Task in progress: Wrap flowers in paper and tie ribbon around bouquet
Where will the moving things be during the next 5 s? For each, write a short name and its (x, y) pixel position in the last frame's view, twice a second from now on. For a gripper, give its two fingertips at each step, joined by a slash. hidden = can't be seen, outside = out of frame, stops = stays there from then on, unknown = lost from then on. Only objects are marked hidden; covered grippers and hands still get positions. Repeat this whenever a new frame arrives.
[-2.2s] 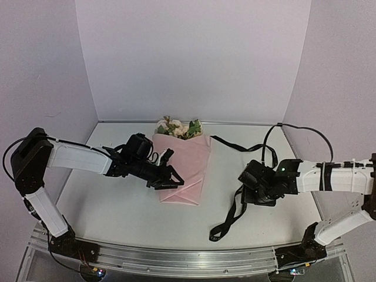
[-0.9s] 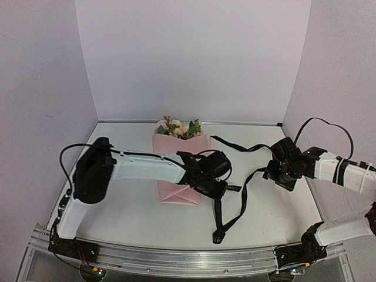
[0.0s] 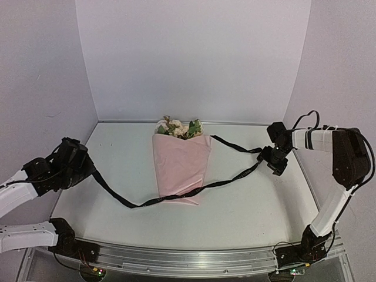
black printed ribbon: (194, 183) (189, 184) (188, 183) (186, 182) (187, 197) (184, 201) stops
left gripper: (93, 172)/(95, 170) (88, 175)/(90, 172) (80, 172)/(82, 169) (72, 169)/(74, 167) (66, 178)/(69, 176) (63, 185)/(77, 162) (114, 156)/(129, 143) (135, 156)/(148, 145) (153, 158)/(166, 149) (164, 155)/(172, 152) (166, 153)/(170, 151)
right gripper: (258, 159)/(277, 175) (257, 157)/(261, 162) (265, 168)/(269, 173) (273, 179)/(276, 183) (279, 191)/(282, 194) (265, 176)/(289, 193) (218, 159)/(237, 169) (204, 157)/(223, 167) (192, 156)/(211, 166) (193, 157)/(202, 160) (193, 154)/(197, 155)

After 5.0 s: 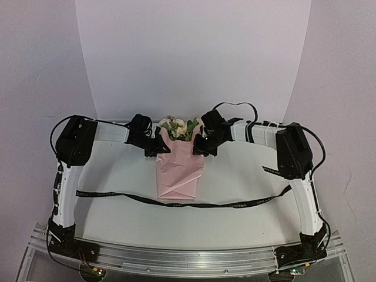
pink paper-wrapped bouquet: (180, 158) (179, 160) (180, 169) (181, 177) (182, 185) stops
left gripper: (166, 153)/(170, 151) (167, 155)/(171, 153) (167, 161)/(171, 159) (167, 169)/(171, 167) (167, 177)/(171, 176) (152, 168)/(169, 159) (102, 174)/(122, 156) (91, 203)/(106, 177) (102, 203)/(112, 183) (105, 194)/(112, 182) (108, 186)/(111, 181)
right gripper: (193, 153)/(197, 155) (193, 155)/(197, 157) (195, 164)/(198, 167) (195, 174)/(199, 176) (196, 183)/(200, 185) (196, 177)/(213, 180) (214, 180)/(234, 183) (238, 190)/(259, 197) (258, 193)/(279, 204) (263, 194)/(276, 202) (267, 195)/(272, 200)

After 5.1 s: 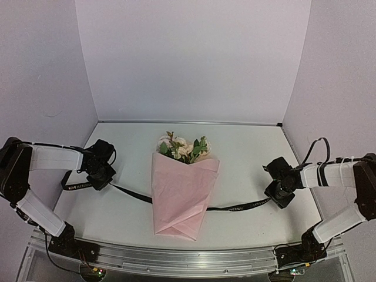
black printed ribbon: (182, 199) (179, 194) (179, 187) (200, 184) (206, 186) (207, 186) (207, 186) (207, 186) (206, 184) (205, 178) (212, 183)
left gripper: (108, 184)/(111, 181) (106, 178)/(109, 176) (107, 176)/(110, 173) (170, 167)/(174, 164) (177, 173)/(183, 169) (134, 165)/(143, 158) (140, 181)/(147, 166) (147, 177)/(148, 167) (152, 162)/(154, 159) (172, 124)/(174, 121) (232, 161)/(234, 157)
right gripper: (268, 196)/(271, 199) (263, 184)/(267, 187) (265, 181)/(269, 184) (249, 177)/(253, 180) (246, 176)/(249, 180) (244, 174)/(248, 177) (244, 174)/(248, 177) (244, 174)/(248, 177) (244, 173)/(248, 176) (244, 168)/(247, 171) (236, 151)/(239, 154)

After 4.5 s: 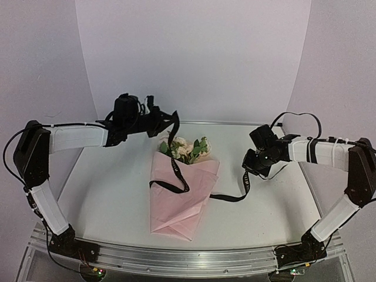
black printed ribbon: (204, 178) (213, 183) (208, 185) (205, 188) stops
left gripper: (174, 121)/(176, 118) (236, 164)/(239, 160) (235, 178)/(238, 174) (195, 168)/(201, 163) (151, 154)/(160, 147) (150, 162)/(159, 155) (151, 164)/(159, 158) (150, 166)/(159, 160) (150, 169)/(158, 162) stops
right gripper: (244, 168)/(247, 171) (236, 149)/(239, 153) (214, 145)/(217, 148) (197, 161)/(202, 164) (190, 179)/(197, 182) (215, 172)/(229, 180) (217, 170)/(227, 182) (220, 167)/(225, 176) (223, 167)/(225, 171) (220, 166)/(222, 174) (221, 172)/(223, 175)

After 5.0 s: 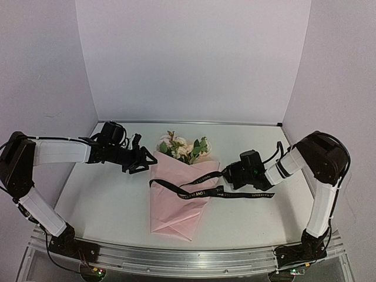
left gripper: (149, 169)/(157, 163) (152, 172)/(160, 167) (161, 174)/(166, 173) (159, 180)/(165, 179) (157, 182)/(162, 180) (156, 182)/(159, 180) (158, 180)/(161, 178) (159, 179)/(162, 176) (160, 180)/(163, 178) stops
right gripper: (221, 172)/(223, 175) (213, 156)/(215, 159) (191, 138)/(193, 141) (189, 161)/(191, 164) (184, 176)/(187, 178) (179, 185)/(182, 187) (175, 181)/(178, 183) (172, 177)/(175, 179) (170, 174)/(174, 176) (169, 177)/(175, 181) (165, 182)/(173, 187)

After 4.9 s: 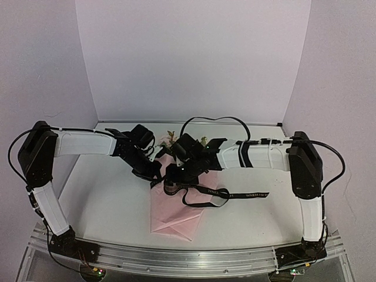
left gripper: (158, 182)/(162, 179) (158, 182)/(162, 179) (158, 182)/(162, 179) (158, 182)/(162, 179) (157, 182)/(163, 181) (148, 167)/(160, 164) (147, 164)/(166, 161) (152, 168)/(162, 167) (151, 172)/(157, 170) (142, 176)/(151, 170) (138, 181)/(147, 170)
right gripper: (166, 181)/(174, 186) (165, 186)/(171, 190) (165, 187)/(171, 190) (171, 178)/(176, 180) (167, 174)/(171, 177) (171, 175)/(181, 179) (192, 177)/(203, 180) (201, 178)/(213, 181) (209, 179)/(221, 182) (214, 181)/(225, 184) (218, 182)/(229, 185)

